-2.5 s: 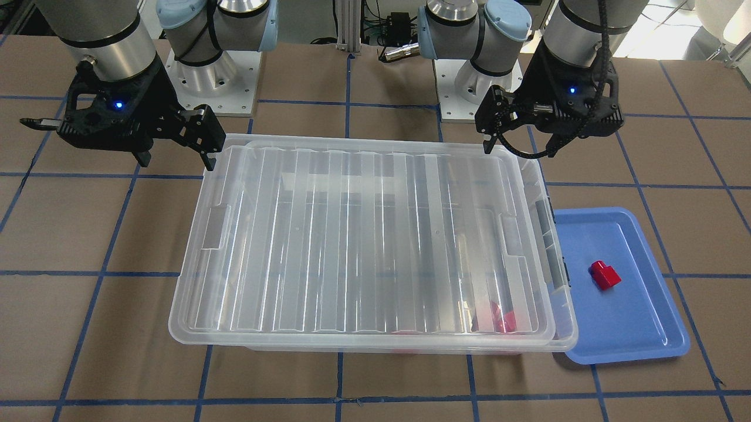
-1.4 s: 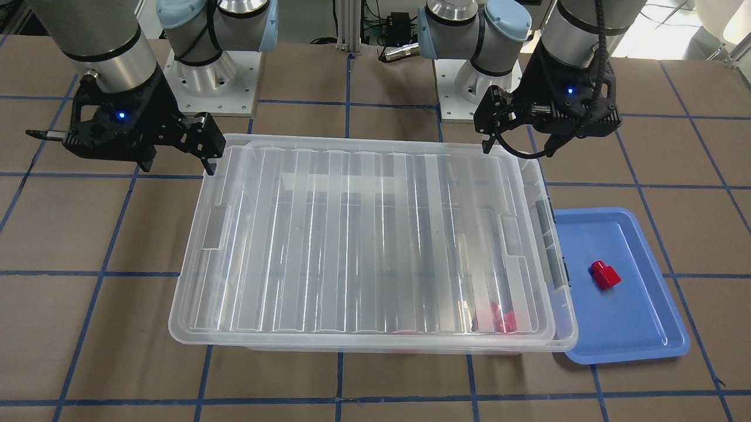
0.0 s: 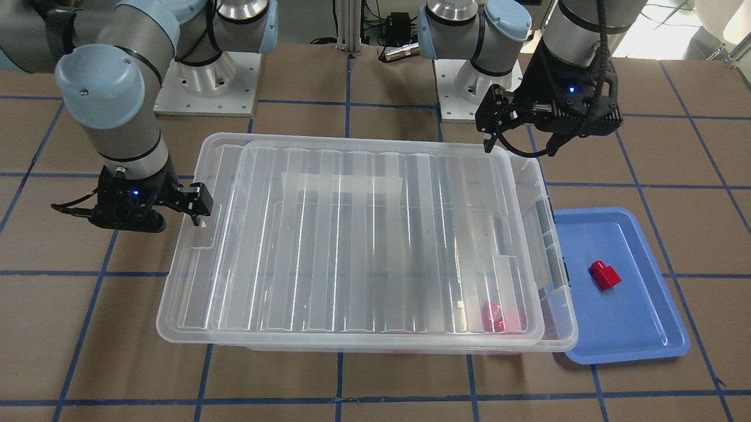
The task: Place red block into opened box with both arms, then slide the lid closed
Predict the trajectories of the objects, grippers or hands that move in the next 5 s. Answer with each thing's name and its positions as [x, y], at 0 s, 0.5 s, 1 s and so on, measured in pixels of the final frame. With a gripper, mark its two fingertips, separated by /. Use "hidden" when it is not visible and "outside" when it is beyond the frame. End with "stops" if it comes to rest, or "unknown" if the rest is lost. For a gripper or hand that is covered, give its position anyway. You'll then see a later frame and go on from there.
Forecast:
red block: [604, 275] [604, 275] [604, 275] [604, 275] [604, 275] [604, 275] [603, 274] [598, 270] [569, 252] [540, 234] [515, 227]
clear ribbed plastic lid: [353, 237] [296, 236] [283, 235] [274, 235] [265, 234] stops
robot's left gripper: [546, 153]/[489, 149] [552, 155]/[495, 150] [632, 201]/[581, 193] [644, 245]/[604, 238] [632, 266]/[596, 263] [627, 274]/[594, 279] [617, 279]/[591, 285] [611, 278]/[599, 281] [644, 267]/[629, 268] [575, 239]/[557, 240] [515, 237]/[498, 238]
robot's right gripper: [185, 220]/[131, 216] [139, 220]/[85, 214] [118, 218]/[63, 212] [107, 216]/[52, 209] [107, 211]/[50, 205] [167, 158]/[112, 153] [202, 141]/[145, 131] stops

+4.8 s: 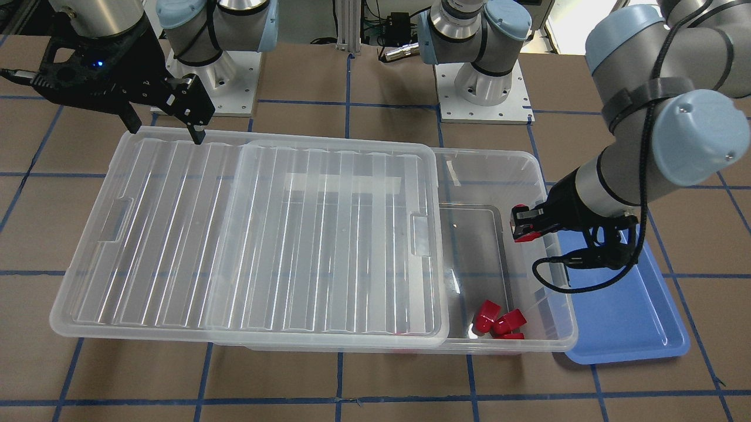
red block: [524, 224] [503, 231] [483, 238] [476, 242] [468, 245] stops
clear ribbed plastic lid: [264, 234] [264, 234] [264, 234] [264, 234] [264, 234] [264, 234] [264, 234] [264, 234] [264, 234] [290, 235] [321, 237]
robot's left gripper: [534, 233]/[516, 235] [499, 237]/[482, 238] [489, 243]/[473, 244] [479, 243]/[464, 244] [488, 246]/[462, 247] [534, 223]/[484, 226] [536, 166]/[478, 166] [537, 150]/[479, 150] [541, 146]/[483, 146] stops
robot's right gripper: [199, 140]/[140, 130] [198, 141]/[140, 131] [195, 143]/[137, 132] [192, 143]/[134, 133] [192, 142]/[134, 132] [146, 146]/[84, 140] [72, 164]/[13, 163] [68, 184]/[10, 182] [88, 195]/[35, 194] [108, 202]/[58, 201] [142, 208]/[93, 206]

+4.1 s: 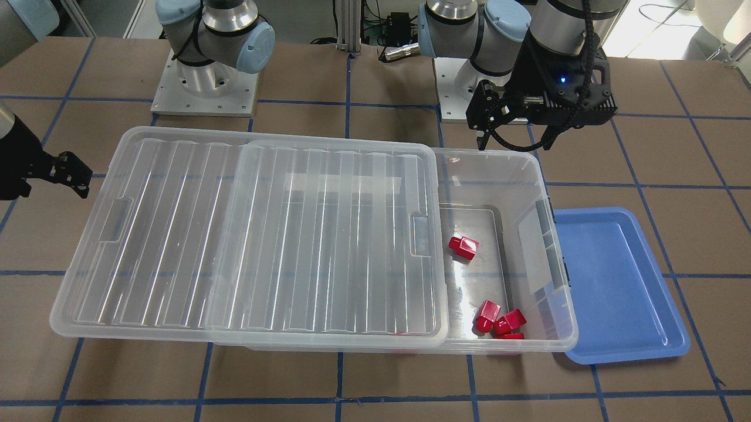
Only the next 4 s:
clear ribbed plastic lid: [264, 234] [295, 236] [327, 237] [358, 238] [367, 238] [376, 238] stops
robot's left gripper: [542, 144]/[483, 145] [543, 142]/[485, 142] [544, 142]/[485, 142] [543, 142]/[485, 142] [543, 142]/[484, 142] [542, 142]/[484, 143] [544, 142]/[485, 142] [557, 145]/[498, 146] [557, 148]/[499, 149]
robot's right gripper: [92, 197]/[39, 196] [114, 203]/[63, 202] [148, 208]/[98, 206] [185, 210]/[135, 207] [206, 210]/[156, 208] [195, 166]/[136, 163] [225, 123]/[163, 121] [225, 124]/[163, 122] [224, 129]/[161, 127]

